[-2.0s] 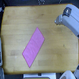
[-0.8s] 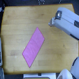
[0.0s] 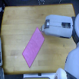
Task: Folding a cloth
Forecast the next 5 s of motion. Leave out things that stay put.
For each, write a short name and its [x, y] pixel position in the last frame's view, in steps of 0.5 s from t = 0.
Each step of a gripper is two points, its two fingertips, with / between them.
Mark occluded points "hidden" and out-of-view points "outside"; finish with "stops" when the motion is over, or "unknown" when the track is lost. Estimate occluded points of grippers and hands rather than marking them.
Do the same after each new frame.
pink cloth: [33, 47] [33, 47] [33, 47] [33, 47] [33, 47] [34, 47] [34, 46] [35, 45] [36, 43] [36, 44] [35, 46]
robot gripper: [40, 30]/[43, 32] [38, 30]/[42, 33] [36, 31]/[40, 34] [35, 33]/[40, 35] [36, 34]/[40, 36] [38, 35]/[39, 36] [38, 35]/[39, 35] [39, 33]/[40, 34] [40, 30]/[40, 30] [38, 32]/[39, 32] [35, 37]/[36, 38]

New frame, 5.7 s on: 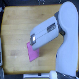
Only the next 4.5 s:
pink cloth: [34, 49] [33, 50] [33, 50] [33, 50] [32, 50] [32, 51] [32, 51] stops
robot gripper: [32, 44]/[32, 45] [29, 48]/[29, 49] [27, 49]/[28, 50] [27, 49]/[28, 50] [26, 48]/[28, 49] [25, 47]/[27, 49] [24, 46]/[27, 48] [23, 45]/[28, 48] [25, 39]/[30, 42] [30, 28]/[34, 32]

